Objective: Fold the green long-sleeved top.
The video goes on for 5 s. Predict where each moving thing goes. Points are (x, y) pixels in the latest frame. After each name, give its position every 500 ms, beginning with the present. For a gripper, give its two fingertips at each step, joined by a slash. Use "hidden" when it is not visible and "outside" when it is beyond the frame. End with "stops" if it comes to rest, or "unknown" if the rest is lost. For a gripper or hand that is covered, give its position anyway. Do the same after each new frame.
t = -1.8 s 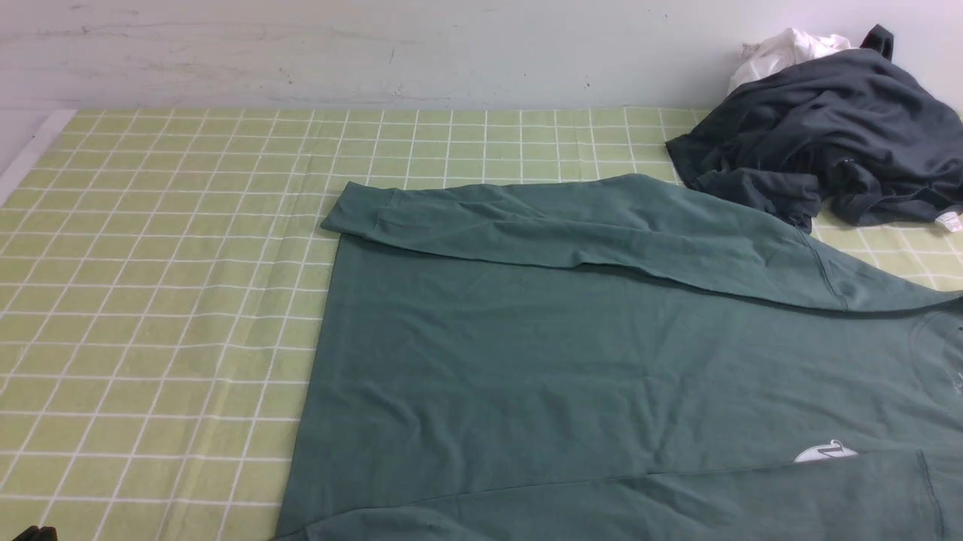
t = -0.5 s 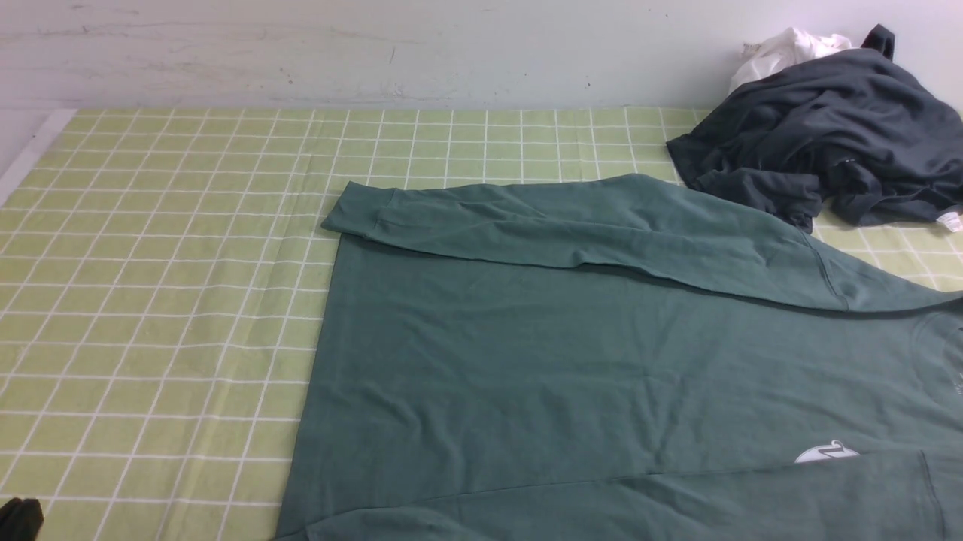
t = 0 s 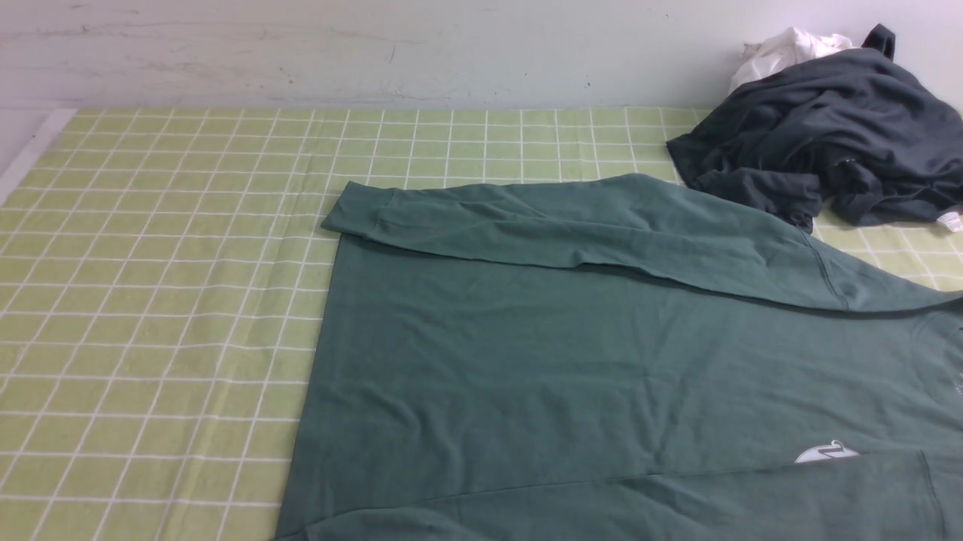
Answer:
robot's left gripper: outside outside (192, 479)/(192, 479) outside outside outside outside (292, 319)/(295, 321) (320, 262)/(327, 265) (313, 221)/(355, 223) (346, 213)/(349, 213)
robot's right gripper: outside outside outside (836, 455)/(836, 455) (825, 438)/(826, 438) (825, 434)/(825, 434) (825, 433)/(825, 433) (826, 429)/(826, 429) (826, 424)/(827, 424) (812, 443)/(813, 443) (807, 444)/(808, 444)

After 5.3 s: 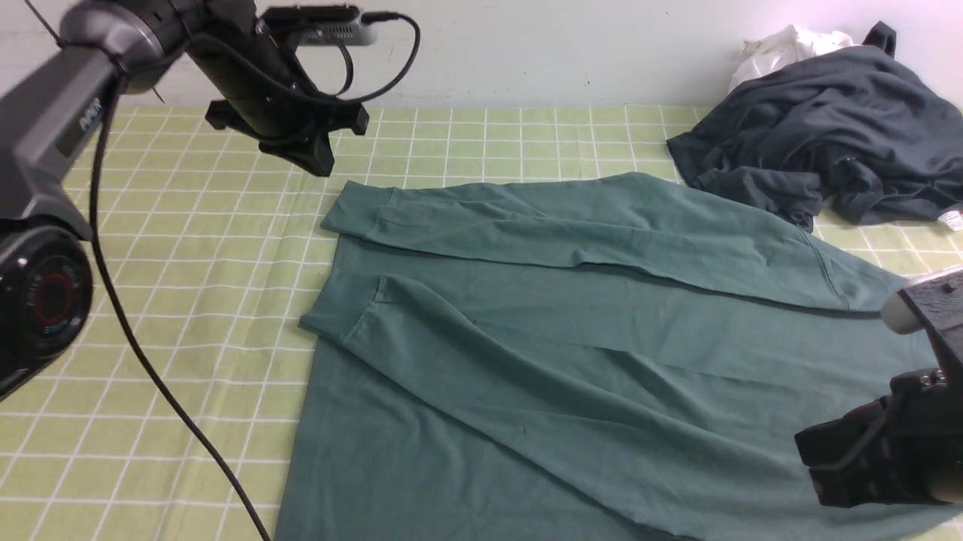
green long-sleeved top: (626, 376) (626, 376) (626, 376) (626, 376) (615, 385) (610, 395) (608, 397) stops
robot's left gripper: (328, 169)/(328, 169) (319, 197)/(330, 200) (331, 207)/(370, 216) (347, 203)/(349, 203) (297, 254)/(299, 255) (272, 423)/(287, 429) outside outside outside outside outside
robot's right gripper: (807, 447)/(807, 447) (802, 451)/(803, 451) (801, 442)/(802, 442) (792, 439)/(792, 439) (793, 439)/(793, 438) (788, 439)/(788, 438) (785, 445)/(786, 444) (783, 444)/(784, 443) (782, 443)/(782, 443) (803, 462)/(804, 457) outside/(910, 539)

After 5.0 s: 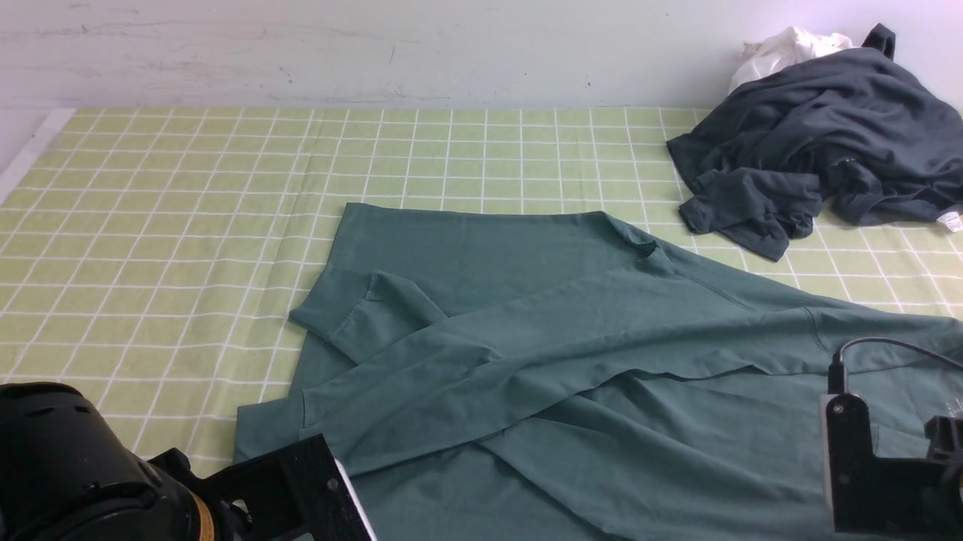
green long-sleeved top: (602, 401) (602, 401) (590, 362) (575, 334) (575, 335) (575, 335) (587, 313) (597, 296) stops
robot's left gripper: outside outside (242, 427)/(243, 428) (295, 209)/(296, 209) (277, 358)/(297, 364) (286, 377)/(296, 379) (304, 166)/(307, 166) (343, 167)/(345, 168) (340, 159)/(361, 166) (349, 242)/(370, 247) (310, 254)/(310, 254)
robot's right gripper: outside/(910, 539) outside (912, 429)/(912, 427) (819, 268)/(820, 267) (804, 310)/(805, 309) (803, 314)/(804, 313) (808, 275)/(809, 274) (792, 253)/(793, 252) (781, 239)/(801, 225) (908, 317)/(940, 313) outside

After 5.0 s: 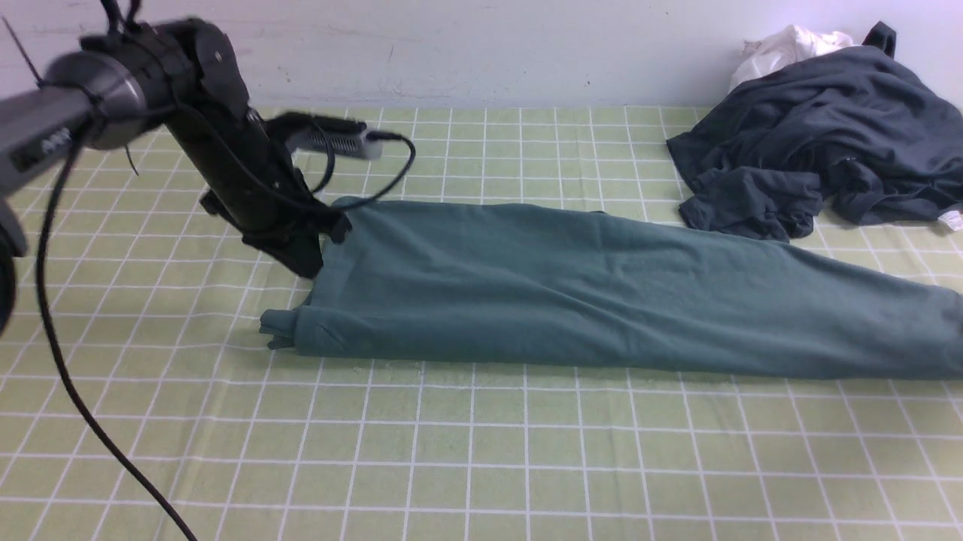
green long-sleeved top: (602, 293) (602, 293) (607, 283) (538, 270) (475, 280) (462, 286) stops
robot's left gripper: (315, 270)/(315, 270) (188, 1)/(188, 1) outside (50, 439)/(50, 439) (65, 427)/(65, 427) (72, 422)/(72, 422) (53, 394)/(53, 394) outside stops
robot's right gripper: outside outside outside (646, 58)/(649, 58) (302, 217)/(305, 216) (282, 271)/(311, 261) (331, 166)/(343, 158) outside (849, 141)/(849, 141) (797, 497)/(797, 497) (952, 522)/(952, 522)

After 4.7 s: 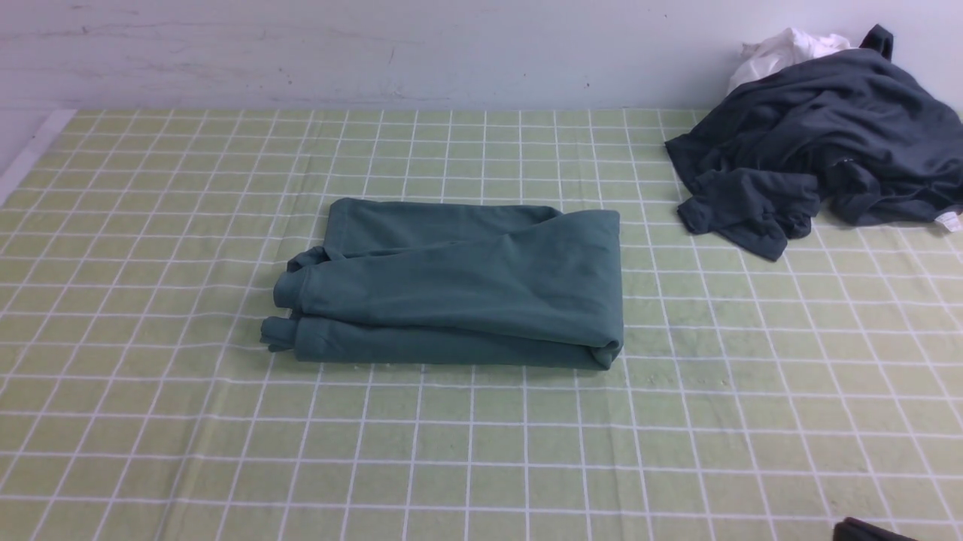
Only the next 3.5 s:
robot's right gripper: (840, 531)/(840, 531) outside outside stops

